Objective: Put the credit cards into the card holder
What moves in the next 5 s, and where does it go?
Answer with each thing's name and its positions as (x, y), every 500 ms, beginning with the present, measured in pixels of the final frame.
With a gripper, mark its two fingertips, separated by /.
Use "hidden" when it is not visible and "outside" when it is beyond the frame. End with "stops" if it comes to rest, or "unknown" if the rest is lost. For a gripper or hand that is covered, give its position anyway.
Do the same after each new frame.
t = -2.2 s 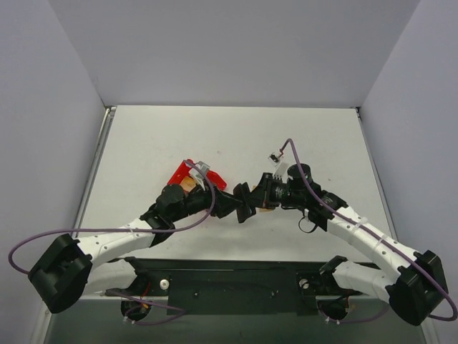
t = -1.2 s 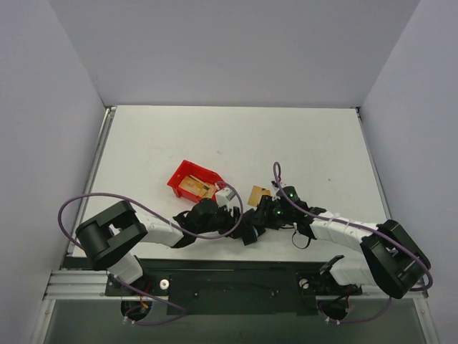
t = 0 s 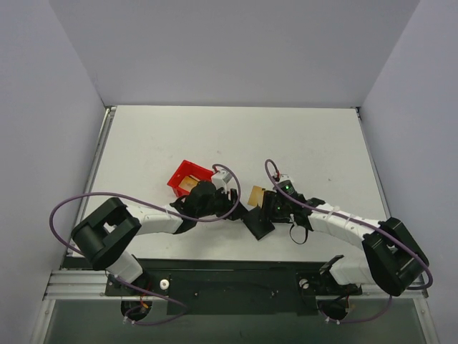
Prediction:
black card holder: (258, 223) (253, 226) (254, 228) (258, 232) (261, 235) stops
gold credit card: (265, 200) (265, 200) (265, 200) (265, 200) (265, 200) (265, 200) (261, 201) (245, 208) (229, 223) (226, 234) (214, 241)
gold card with black stripe: (258, 197) (258, 197) (258, 197) (258, 197) (258, 197) (258, 197) (256, 197) (243, 203) (228, 215) stops
robot's left gripper: (238, 209)/(248, 212) (237, 212)/(247, 215) (240, 214)/(250, 216) (251, 217)/(259, 220) (241, 201)/(250, 203) (236, 196)/(246, 199) (227, 190)/(237, 193) (221, 192)/(231, 195) (204, 190)/(215, 192) (198, 193)/(210, 194) (193, 201)/(205, 201)
robot's right gripper: (260, 216)/(268, 217) (254, 225)/(261, 225) (267, 214)/(275, 215) (274, 208)/(282, 211) (267, 199)/(277, 201) (265, 198)/(275, 199) (256, 198)/(265, 198) (241, 205)/(248, 204) (226, 221)/(232, 218) (225, 236)/(232, 233) (216, 243)/(221, 240)

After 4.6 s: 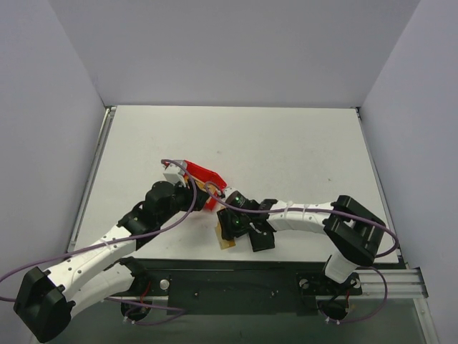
gold credit card: (225, 237) (210, 243) stops
robot's left gripper: (198, 193)/(209, 194) (191, 205)/(203, 205) (188, 212)/(199, 211) (197, 216)/(205, 216) (207, 219)/(207, 219) (209, 223)/(209, 223) (209, 228)/(209, 228) (206, 233)/(206, 233) (210, 216)/(212, 217) (208, 214)/(208, 214) (212, 224)/(212, 224)
robot's right gripper: (224, 237)/(230, 234) (213, 248)/(217, 244) (210, 257)/(214, 253) (237, 239)/(242, 236) (243, 232)/(248, 230) (245, 232)/(249, 231) stops

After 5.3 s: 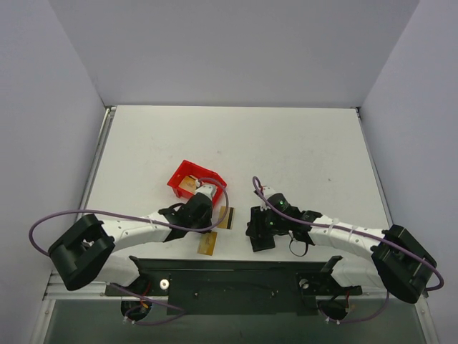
gold credit card: (208, 243) (208, 244) (206, 251) (205, 253) (205, 253) (205, 253) (205, 253) (210, 245) (215, 227) (219, 208) (222, 199)
robot's left gripper: (210, 225)/(210, 225) (210, 231)/(210, 231) (208, 237)/(208, 237) (204, 233)/(204, 233) (199, 234)/(199, 234) (195, 243)/(195, 243) (199, 245)/(199, 245) (197, 238)/(197, 238) (186, 207)/(203, 207) (205, 190)/(219, 193) (217, 192)/(221, 194)
robot's right gripper: (247, 232)/(251, 231) (246, 232)/(250, 231) (246, 232)/(250, 231) (229, 236)/(234, 234) (213, 263)/(221, 262) (205, 264)/(212, 265) (207, 262)/(209, 263) (212, 255)/(212, 255) (231, 228)/(231, 228) (230, 211)/(230, 211) (227, 208)/(227, 208)

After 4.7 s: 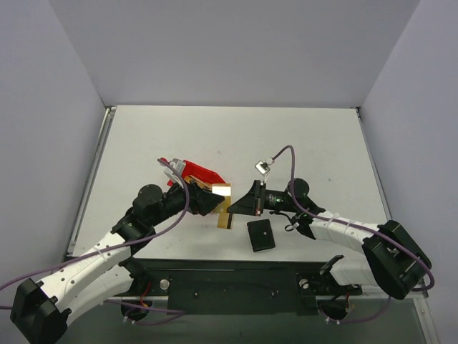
gold credit card: (221, 199) (222, 199) (223, 200) (223, 200) (221, 200) (222, 199) (224, 198) (225, 198) (226, 199) (237, 201) (268, 205)
robot's left gripper: (212, 192)/(224, 196) (220, 193)/(220, 193) (223, 196)/(223, 196) (221, 198)/(221, 198) (220, 196)/(220, 196) (220, 195)/(220, 195) (222, 194)/(222, 194) (224, 193)/(224, 193) (225, 195)/(225, 195) (222, 191)/(226, 194) (216, 194)/(225, 195)
robot's right gripper: (227, 210)/(227, 210) (227, 209)/(227, 209) (229, 206)/(230, 205) (229, 202)/(231, 200) (234, 197)/(236, 195) (231, 195)/(233, 193) (229, 198)/(231, 196) (228, 200)/(229, 198) (229, 198)/(229, 197) (232, 198)/(232, 198) (266, 202)/(266, 202)

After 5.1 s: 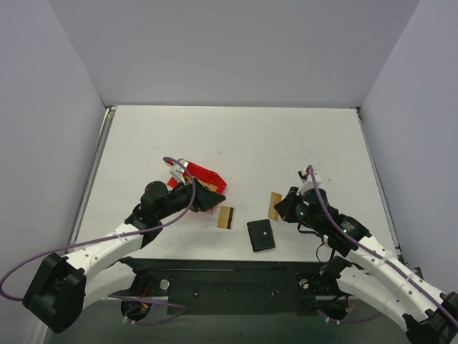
black card holder: (261, 235) (261, 235) (261, 235) (261, 235) (261, 235) (261, 235) (261, 235) (259, 234) (258, 235) (257, 236) (251, 237)
gold credit card: (275, 206) (287, 218) (285, 225) (282, 229) (279, 230) (278, 230) (277, 231) (270, 229) (260, 230) (251, 232) (248, 231)
robot's left gripper: (216, 195)/(225, 196) (216, 197)/(226, 197) (217, 198)/(226, 198) (232, 216)/(232, 216) (236, 237)/(236, 237) (240, 236)/(240, 236) (245, 236)/(245, 236) (245, 237)/(245, 237) (247, 237)/(247, 237) (244, 239)/(244, 239) (230, 241)/(230, 241)
robot's right gripper: (275, 206)/(275, 206) (291, 216)/(291, 216) (284, 223)/(284, 223) (281, 229)/(281, 229) (279, 229)/(279, 229) (277, 229)/(277, 229) (277, 230)/(277, 230) (270, 228)/(270, 228) (260, 225)/(260, 225) (249, 231)/(249, 231) (247, 229)/(247, 229)

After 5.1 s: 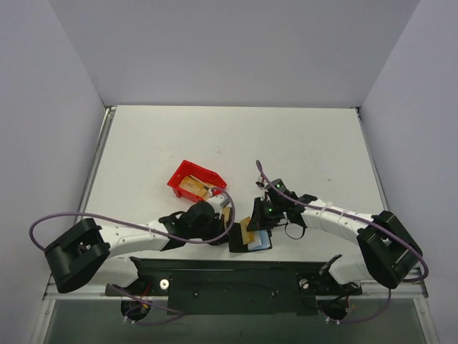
gold credit card: (248, 231) (248, 231) (248, 231) (248, 231) (254, 217) (256, 221) (258, 225) (247, 227) (246, 233) (249, 232) (252, 230)
robot's left gripper: (228, 239)/(228, 239) (227, 228)/(227, 228) (236, 236)/(236, 236) (241, 237)/(241, 237) (243, 237)/(243, 237) (244, 237)/(244, 237) (243, 237)/(243, 237) (240, 224)/(240, 224) (228, 216)/(228, 216) (233, 229)/(233, 229) (233, 233)/(233, 233)
robot's right gripper: (247, 229)/(247, 229) (247, 229)/(247, 229) (247, 229)/(247, 229) (247, 228)/(247, 228) (254, 215)/(254, 215) (268, 218)/(268, 218) (258, 223)/(258, 223) (248, 225)/(248, 225) (245, 232)/(245, 232) (245, 232)/(245, 232) (254, 218)/(254, 218)

